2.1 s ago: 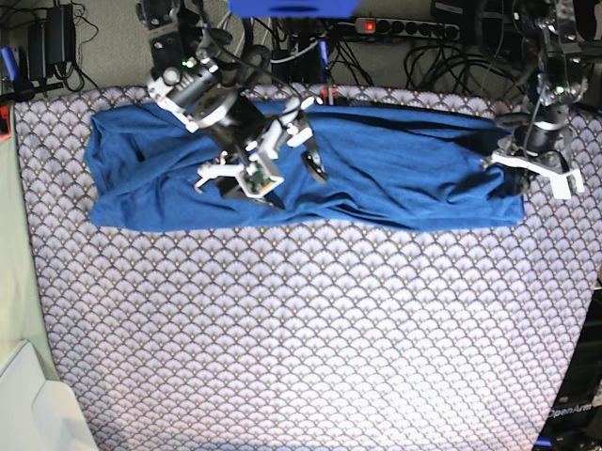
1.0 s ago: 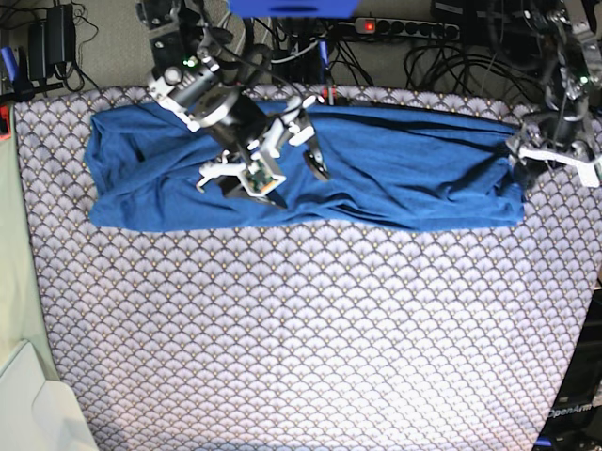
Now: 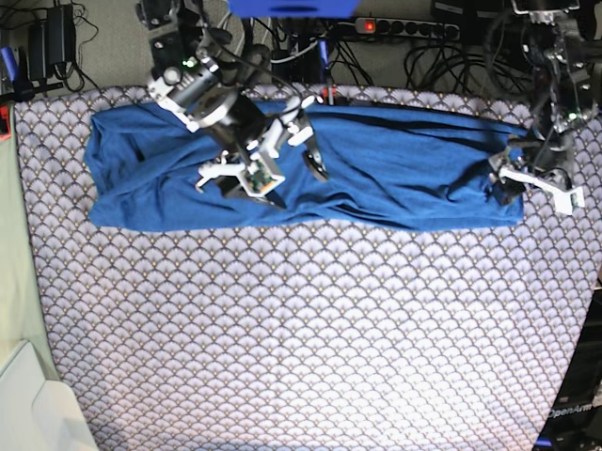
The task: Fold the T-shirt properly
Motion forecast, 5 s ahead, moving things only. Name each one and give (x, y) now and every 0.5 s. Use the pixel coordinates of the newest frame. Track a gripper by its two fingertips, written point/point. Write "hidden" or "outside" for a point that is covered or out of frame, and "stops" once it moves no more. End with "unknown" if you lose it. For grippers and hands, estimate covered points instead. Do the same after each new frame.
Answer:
blue T-shirt: (299, 168) (299, 168) (299, 168) (299, 168) (299, 168) (293, 168) (279, 167) (257, 166) (237, 166) stops
robot's left gripper: (527, 190)/(499, 202) (515, 184)/(484, 191) (520, 187)/(489, 192) (522, 183)/(491, 189) (515, 183)/(491, 188) (495, 189)/(489, 190) (452, 209)/(446, 209) (366, 197)/(360, 198) (289, 184)/(281, 184) (294, 199)/(287, 199) (290, 210)/(283, 211)
robot's right gripper: (324, 176)/(288, 202) (321, 181)/(285, 208) (319, 178)/(283, 204) (318, 182)/(283, 208) (318, 182)/(283, 208) (318, 182)/(283, 208) (296, 195)/(259, 218) (227, 227)/(188, 243) (208, 230)/(169, 244) stops

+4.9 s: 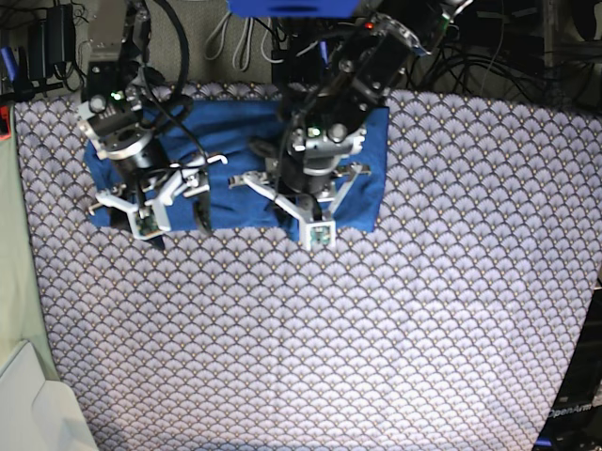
robot's left gripper: (290, 207)/(283, 207) (282, 210)/(275, 211) (275, 191)/(250, 192) (281, 195)/(247, 197) (315, 203)/(314, 204) (331, 187)/(329, 188) (254, 147)/(253, 147) (335, 177)/(334, 177) (542, 203)/(541, 204) (575, 194)/(574, 195) (577, 205)/(577, 206)
robot's right gripper: (209, 230)/(169, 244) (208, 234)/(168, 248) (209, 236)/(169, 250) (221, 250)/(180, 265) (222, 235)/(182, 248) (218, 238)/(178, 252) (218, 237)/(178, 251) (215, 236)/(176, 251) (314, 208)/(307, 212) (234, 215)/(229, 216) (149, 221)/(143, 221)

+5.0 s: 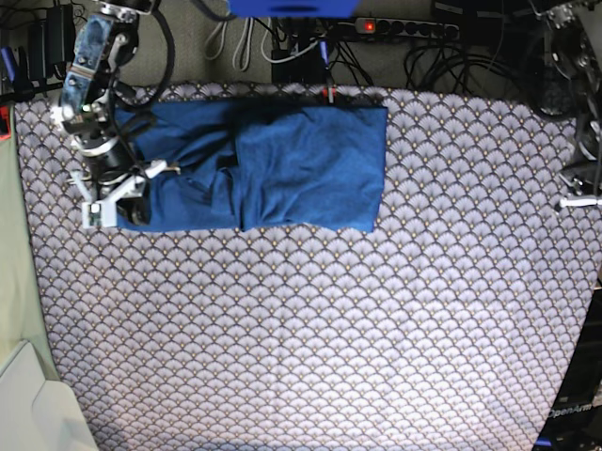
blue T-shirt: (237, 166) (237, 166) (237, 166) (238, 165) (241, 165) (245, 165) (248, 165) (260, 165) (273, 166) (295, 168) (306, 169)
robot's left gripper: (577, 205)/(577, 206) (588, 195)/(565, 221) (588, 195)/(565, 220) (587, 194)/(564, 220) (588, 195)/(565, 220) (600, 196)/(580, 223) outside outside outside outside outside
robot's right gripper: (149, 221)/(143, 221) (124, 201)/(88, 200) (138, 187)/(104, 188) (124, 183)/(91, 181) (134, 184)/(104, 182) (128, 182)/(125, 181) (151, 183)/(148, 183) (188, 206)/(184, 207) (235, 223)/(231, 223) (309, 198)/(305, 199) (348, 200)/(344, 201)

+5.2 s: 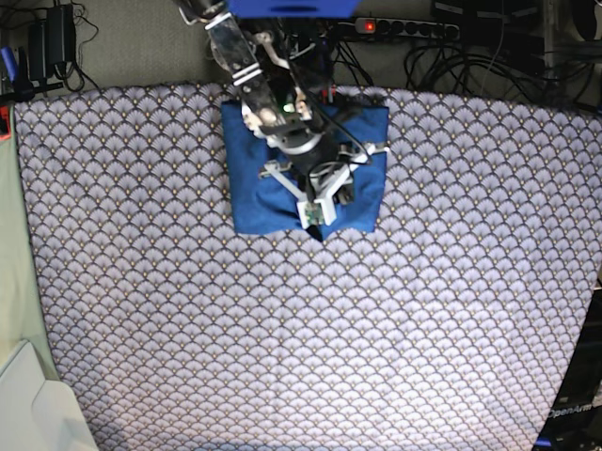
robot's right gripper: (351, 198)/(347, 198) (351, 200)/(347, 201) (374, 196)/(370, 197) (416, 185)/(393, 197) (324, 215)/(300, 221) (288, 203)/(284, 204) (336, 173)/(334, 173) (351, 182)/(348, 183) (337, 207)/(335, 208) (367, 207)/(365, 208) (372, 233)/(371, 234)

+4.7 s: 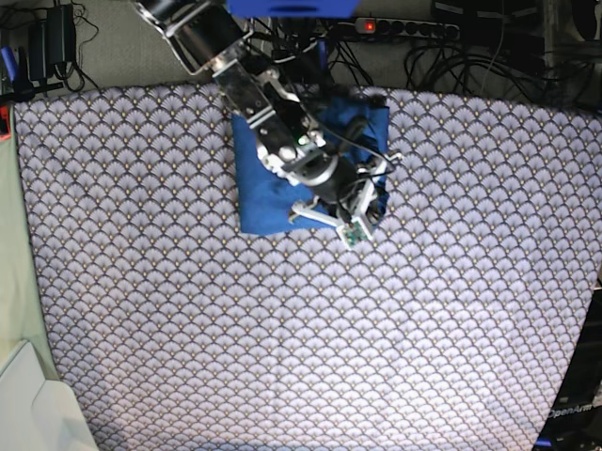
robot's left gripper: outside outside outside outside outside/(598, 170) (541, 173)/(512, 187) (434, 209)/(396, 215) (387, 188)/(336, 189) (379, 175)/(330, 178) (368, 174)/(323, 178) (354, 170)/(341, 172)
robot's right gripper: (379, 215)/(377, 216) (321, 230)/(319, 230) (280, 195)/(278, 196) (349, 210)/(347, 210) (389, 210)/(387, 212) (371, 228)/(369, 229) (239, 232)/(237, 233) (200, 232)/(197, 233) stops

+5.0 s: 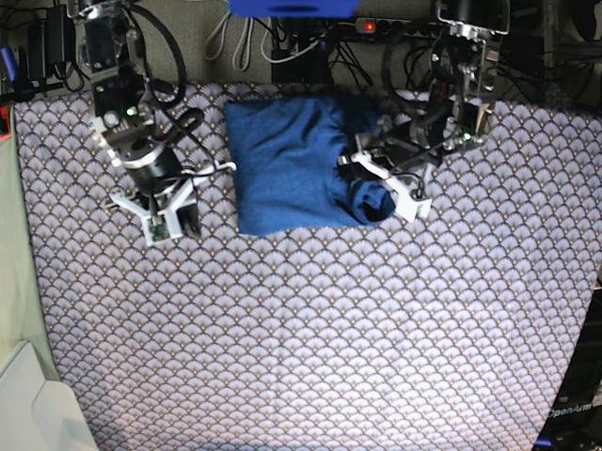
blue T-shirt: (308, 163) (316, 179) (296, 182) (277, 186) (267, 190) (263, 197) (264, 205) (264, 208) (264, 208) (264, 209) (270, 206)
robot's left gripper: (354, 170)/(341, 172) (355, 205)/(349, 204) (331, 219)/(326, 215) (290, 228)/(288, 221) (260, 229)/(260, 222) (260, 249)/(260, 243) (260, 267)/(257, 235) (274, 298)/(267, 265) (366, 367)/(343, 340) (543, 264)/(512, 249) outside/(575, 201)
robot's right gripper: (200, 233)/(198, 234) (152, 243)/(150, 243) (105, 242)/(103, 242) (87, 241)/(85, 241) (70, 238)/(68, 238) (71, 238)/(69, 238) (72, 238)/(70, 238) (73, 238)/(71, 238) (74, 227)/(72, 227) (142, 181)/(141, 181) (219, 154)/(217, 155)

